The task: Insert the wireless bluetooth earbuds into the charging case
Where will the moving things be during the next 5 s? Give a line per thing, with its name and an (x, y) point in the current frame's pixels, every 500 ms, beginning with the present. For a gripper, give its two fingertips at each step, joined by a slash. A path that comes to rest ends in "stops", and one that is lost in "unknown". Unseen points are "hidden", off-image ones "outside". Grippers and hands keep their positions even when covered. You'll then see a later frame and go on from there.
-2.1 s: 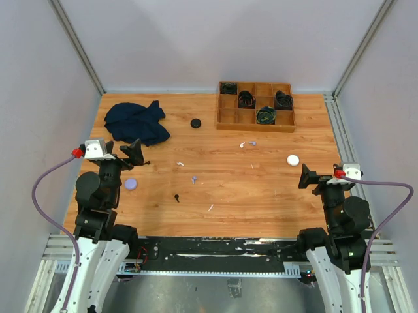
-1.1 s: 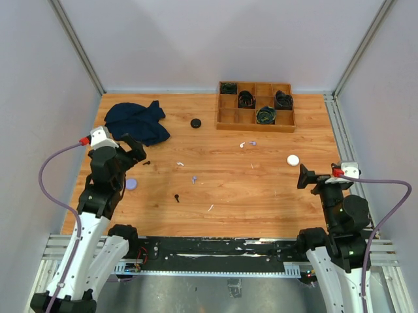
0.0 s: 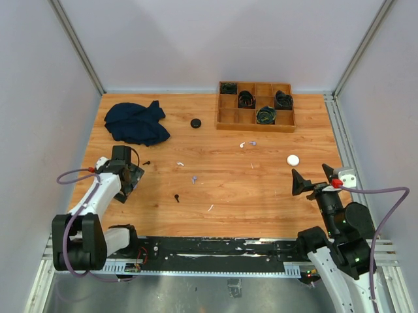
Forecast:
purple charging case: hidden (131, 184) (132, 183) (135, 179) (140, 169) hidden hidden hidden (231, 153) (238, 153) (238, 153)
robot's left gripper: (126, 197)/(138, 178) (125, 194)/(134, 177) (127, 189)/(133, 176) (128, 185)/(134, 174) (139, 165)/(147, 156) (170, 153)/(179, 149) (200, 154)/(211, 153) (212, 153)/(223, 150) (225, 153)/(235, 149) (232, 154)/(242, 151) (232, 154)/(245, 151)
robot's right gripper: (294, 168)/(323, 163) (290, 170)/(317, 163) (289, 169)/(317, 163) (285, 171)/(312, 162) (274, 172)/(298, 159) (263, 168)/(285, 154) (249, 167)/(267, 154) (238, 169)/(252, 156) (234, 163)/(245, 151) (235, 160)/(244, 152) (238, 157)/(240, 154)

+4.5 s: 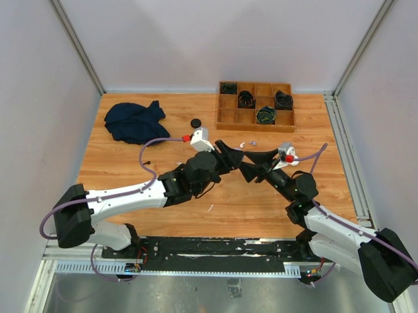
purple charging case: (238, 153) (238, 153) (238, 153) (237, 153) (231, 155) (228, 158) (227, 159) (226, 160) (224, 163) (225, 169) (226, 170)
robot's left gripper: (232, 154)/(243, 151) (232, 154)/(246, 151) (217, 153)/(233, 156) (210, 149)/(220, 159) (217, 153)/(220, 164) (222, 156)/(224, 164) (224, 158)/(225, 163) (224, 160)/(224, 164) (222, 161)/(223, 165) (223, 167)/(223, 172) (224, 168)/(225, 174)
robot's right gripper: (235, 160)/(244, 152) (238, 157)/(240, 154) (238, 157)/(241, 154) (238, 157)/(240, 154) (231, 159)/(232, 156) (229, 162)/(230, 158) (226, 163)/(227, 159) (226, 164)/(227, 160) (229, 171)/(231, 159) (227, 178)/(229, 168) (226, 176)/(226, 170)

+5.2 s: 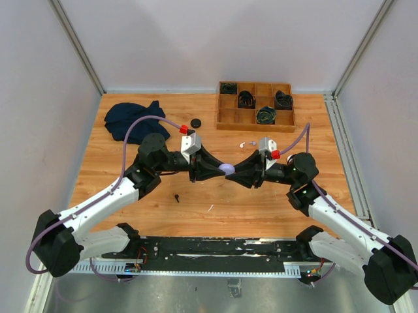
purple charging case: (227, 170) (229, 169) (228, 169) (228, 168) (228, 166) (226, 167) (227, 168) (232, 170) (237, 169) (240, 167) (241, 166)
robot's left gripper: (225, 168)/(225, 173) (227, 167)/(227, 173) (226, 166)/(226, 173) (221, 158)/(225, 175) (219, 153)/(226, 168) (215, 149)/(224, 163) (207, 149)/(219, 161) (188, 170)/(204, 174) (187, 175)/(201, 178) (189, 177)/(200, 179) (189, 180)/(195, 181)
robot's right gripper: (226, 176)/(226, 170) (225, 175)/(226, 168) (225, 174)/(225, 169) (224, 174)/(225, 169) (224, 173)/(225, 167) (223, 176)/(224, 170) (224, 173)/(225, 168) (228, 177)/(230, 173) (234, 176)/(237, 172) (237, 172)/(240, 169) (237, 172)/(240, 169)

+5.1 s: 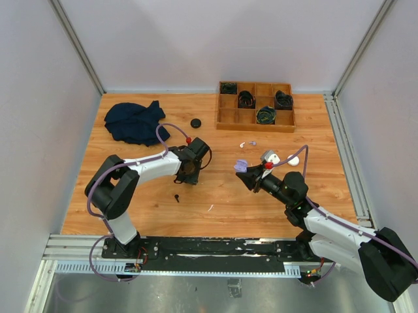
purple charging case: (241, 166) (241, 166) (241, 166) (241, 166) (241, 166) (239, 165) (236, 160) (234, 156) stops
purple earbud: hidden hidden (193, 180) (192, 180) (192, 180) hidden hidden hidden hidden hidden (232, 156)
robot's left gripper: (187, 181)/(192, 183) (185, 179)/(193, 181) (189, 176)/(197, 178) (191, 177)/(197, 179) (192, 177)/(196, 178) (200, 156)/(204, 157) (211, 147)/(214, 149) (224, 148)/(227, 151) (230, 151)/(233, 153) (230, 151)/(234, 154) (229, 153)/(233, 157)
robot's right gripper: (237, 172)/(240, 169) (237, 172)/(240, 168) (237, 172)/(240, 169) (237, 172)/(240, 169) (237, 172)/(240, 168) (235, 171)/(238, 167) (231, 166)/(234, 161) (228, 162)/(231, 157) stops

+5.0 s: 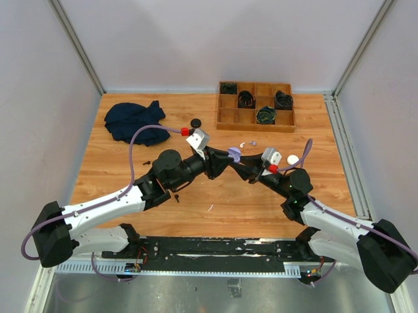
purple charging case: (234, 155) (234, 154) (234, 153) (233, 156) (228, 160) (224, 163) (222, 164) (222, 165) (222, 166) stops
purple earbud: (232, 156) (231, 155) (232, 155) (230, 157) (225, 162) (220, 165) (219, 167) (219, 167) (219, 168) stops
robot's left gripper: (228, 153)/(233, 158) (220, 151)/(230, 158) (214, 150)/(225, 156) (206, 146)/(217, 153) (206, 156)/(214, 168) (213, 160)/(217, 174) (216, 164)/(218, 174) (218, 167)/(219, 172) (217, 169)/(218, 174) (216, 171)/(217, 175) (215, 171)/(216, 176)
robot's right gripper: (228, 161)/(231, 156) (228, 160)/(231, 156) (229, 159)/(232, 154) (228, 162)/(230, 157) (223, 167)/(225, 162) (219, 171)/(220, 165) (218, 174)/(219, 168) (218, 173)/(219, 167) (218, 175)/(218, 169) stops

